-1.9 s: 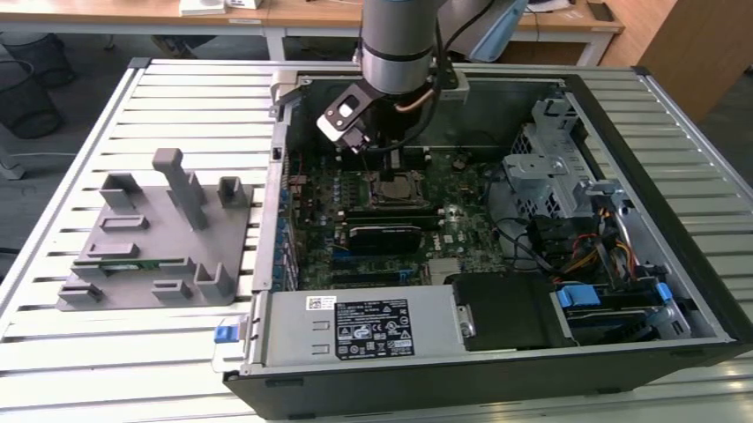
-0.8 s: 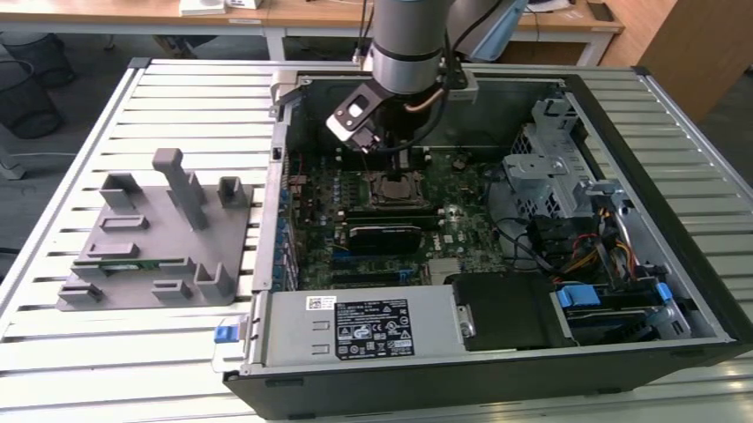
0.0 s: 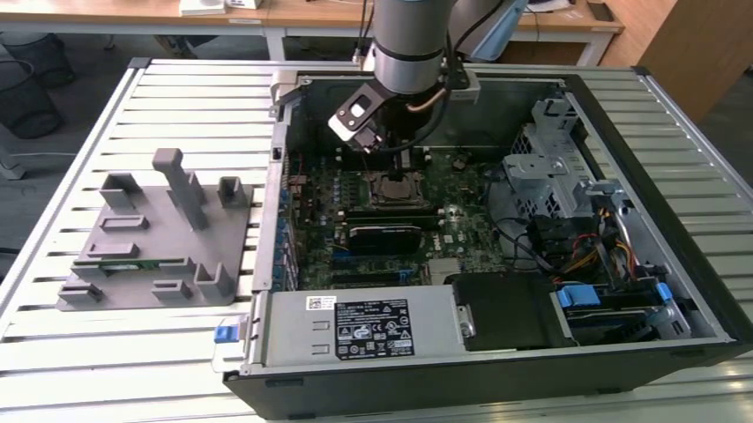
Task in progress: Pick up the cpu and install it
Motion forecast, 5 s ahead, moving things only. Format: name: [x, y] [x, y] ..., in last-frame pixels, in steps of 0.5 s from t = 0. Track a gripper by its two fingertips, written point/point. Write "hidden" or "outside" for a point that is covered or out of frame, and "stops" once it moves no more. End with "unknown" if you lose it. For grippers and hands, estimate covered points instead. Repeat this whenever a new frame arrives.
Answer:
gripper: [394, 184]/[394, 183] [395, 181]/[395, 181] [395, 177]/[395, 177] [396, 170]/[396, 169] [397, 162]/[397, 162] stops

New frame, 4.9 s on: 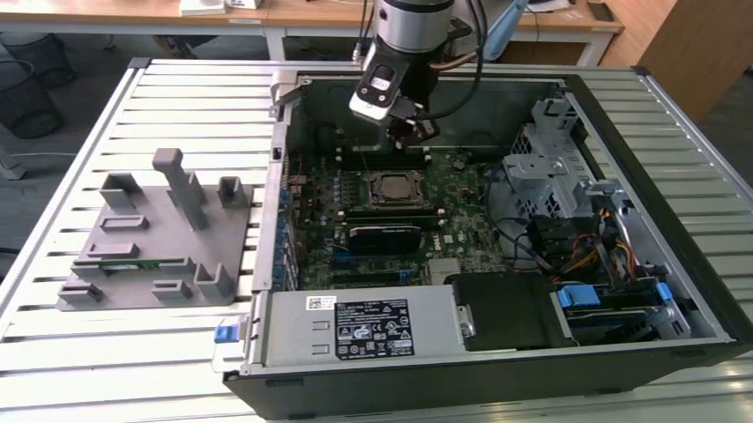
gripper: [395, 160]/[395, 160] [395, 160]/[395, 160] [394, 160]/[394, 160] [394, 161]/[394, 161] [393, 161]/[393, 161] [393, 162]/[393, 162] [392, 163]/[392, 163] [392, 164]/[391, 163] [384, 164]/[383, 164] [376, 164]/[376, 164] [376, 164]/[376, 164]

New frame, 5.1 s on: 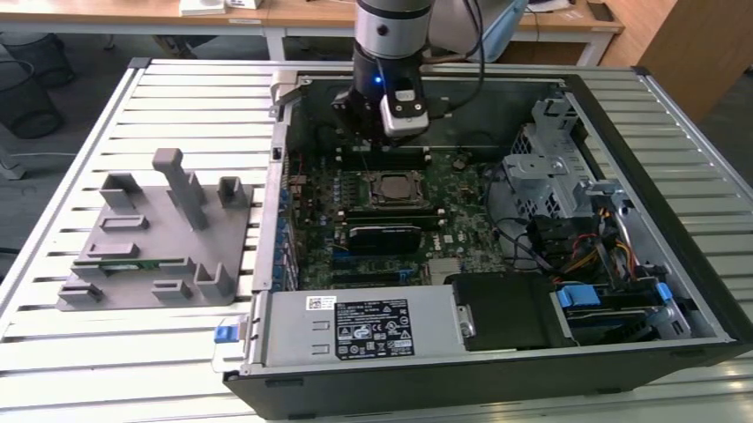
gripper: [376, 164]/[376, 164] [376, 164]/[375, 164] [376, 165]/[375, 164] [375, 164]/[374, 164] [366, 164]/[365, 164] [356, 164]/[355, 164] [353, 161]/[353, 161] [353, 161]/[352, 161] [351, 160]/[350, 160] stops

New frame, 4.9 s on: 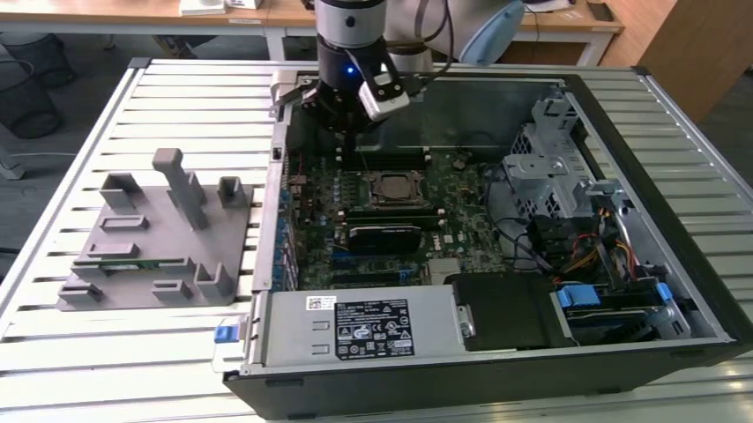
metal CPU socket lever: [364, 163] [364, 163] [367, 162] [373, 160] [389, 163] stops
gripper: [350, 154]/[349, 154] [350, 153]/[350, 153] [355, 152]/[355, 152] [369, 151]/[368, 151] [382, 150]/[382, 150] [383, 148]/[382, 148] [383, 151]/[383, 151] [387, 154]/[387, 154] [390, 156]/[390, 156] stops

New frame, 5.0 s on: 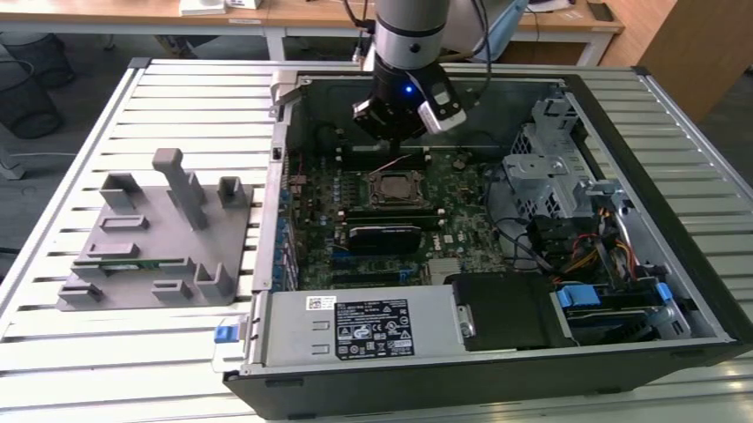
gripper: [392, 158]/[392, 158] [393, 158]/[393, 158] [393, 159]/[393, 159] [394, 160]/[394, 160] [395, 161]/[395, 161] [396, 161]/[395, 161] [397, 161]/[397, 161] [399, 163]/[399, 163] [401, 165]/[400, 165] stops

